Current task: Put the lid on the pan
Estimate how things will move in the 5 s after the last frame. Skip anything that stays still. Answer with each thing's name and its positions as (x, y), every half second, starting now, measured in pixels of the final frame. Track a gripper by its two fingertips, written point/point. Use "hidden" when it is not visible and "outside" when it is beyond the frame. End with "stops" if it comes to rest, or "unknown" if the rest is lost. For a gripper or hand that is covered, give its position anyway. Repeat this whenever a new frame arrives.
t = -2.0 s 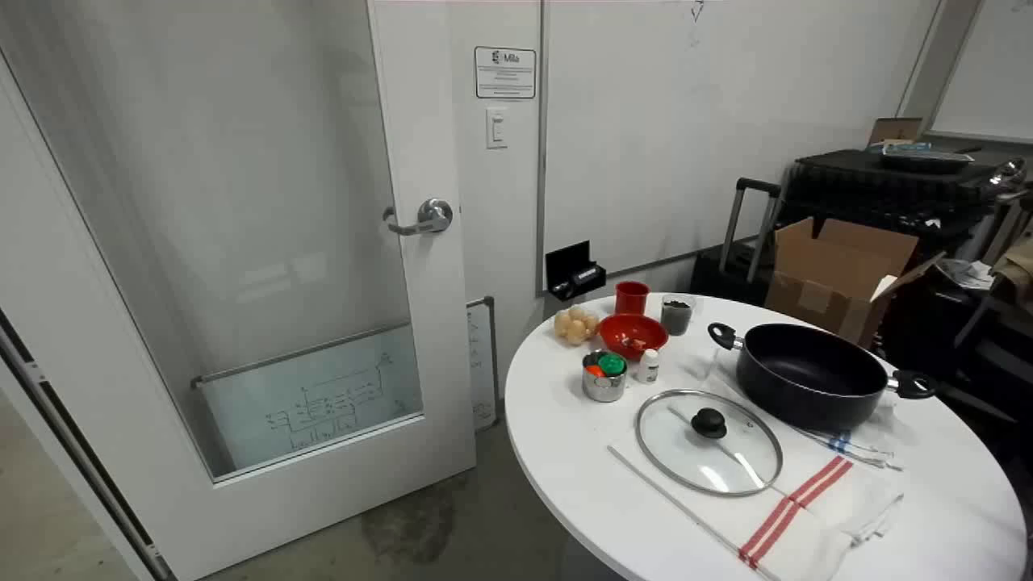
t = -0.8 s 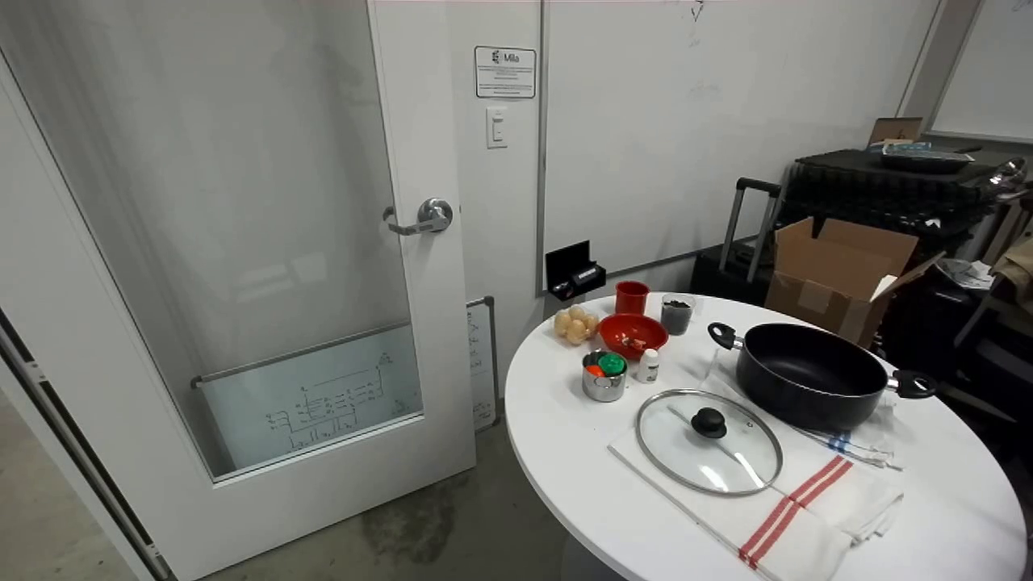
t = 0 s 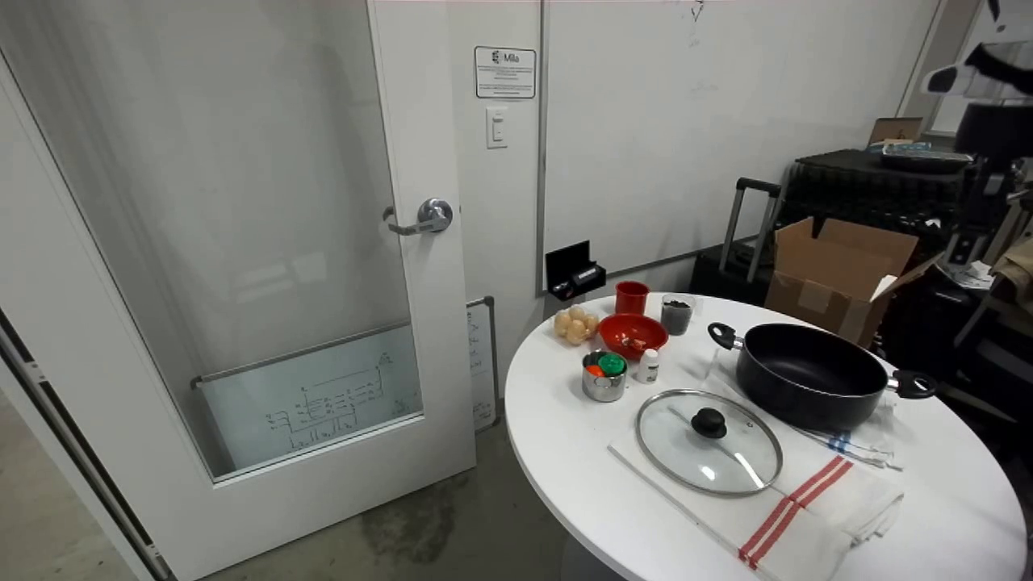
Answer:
glass lid with black knob: (709, 441) (709, 441) (709, 441) (709, 441) (709, 441) (709, 441) (709, 441) (707, 439) (702, 436) (696, 414) (713, 380)
gripper: (952, 241)/(951, 264) (866, 306)/(863, 333) (804, 338)/(798, 364) (758, 359)/(751, 386) (734, 382)/(725, 409) (719, 399)/(710, 427) (715, 405)/(706, 433) (708, 413)/(703, 429) (702, 410)/(697, 425) (696, 389)/(691, 404) (710, 356)/(704, 370)

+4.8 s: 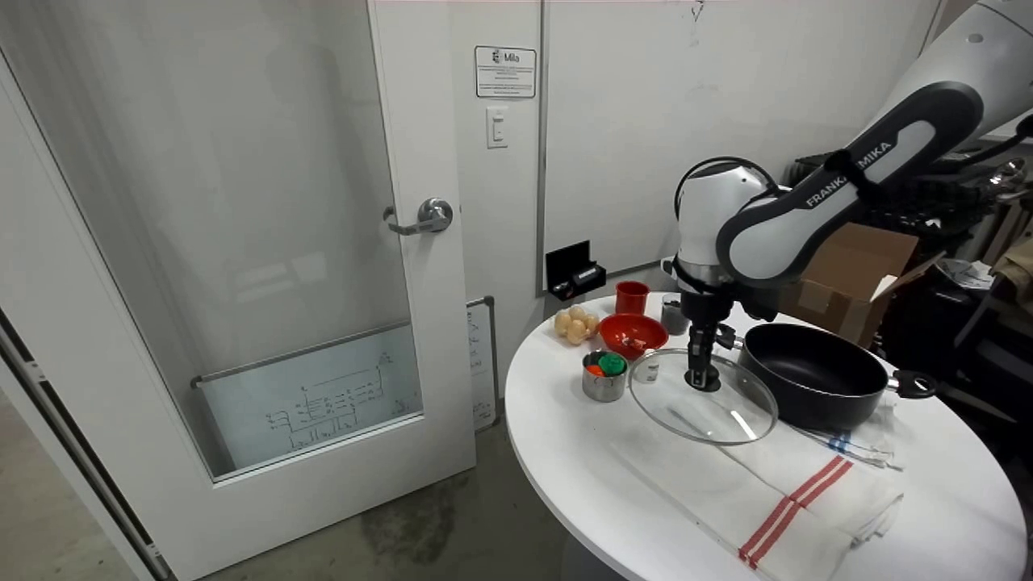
glass lid with black knob: (704, 395) (726, 358) (758, 338) (790, 321) (813, 325) (830, 331) (834, 337) (833, 342) (832, 347) stops
gripper: (703, 370)/(698, 385) (726, 333)/(720, 346) (761, 308)/(753, 319) (793, 298)/(783, 309) (819, 302)/(809, 312) (834, 310)/(822, 319) (839, 316)/(827, 324) (841, 328)/(829, 336) (839, 330)/(826, 339) (832, 329)/(819, 338) (828, 330)/(815, 338)

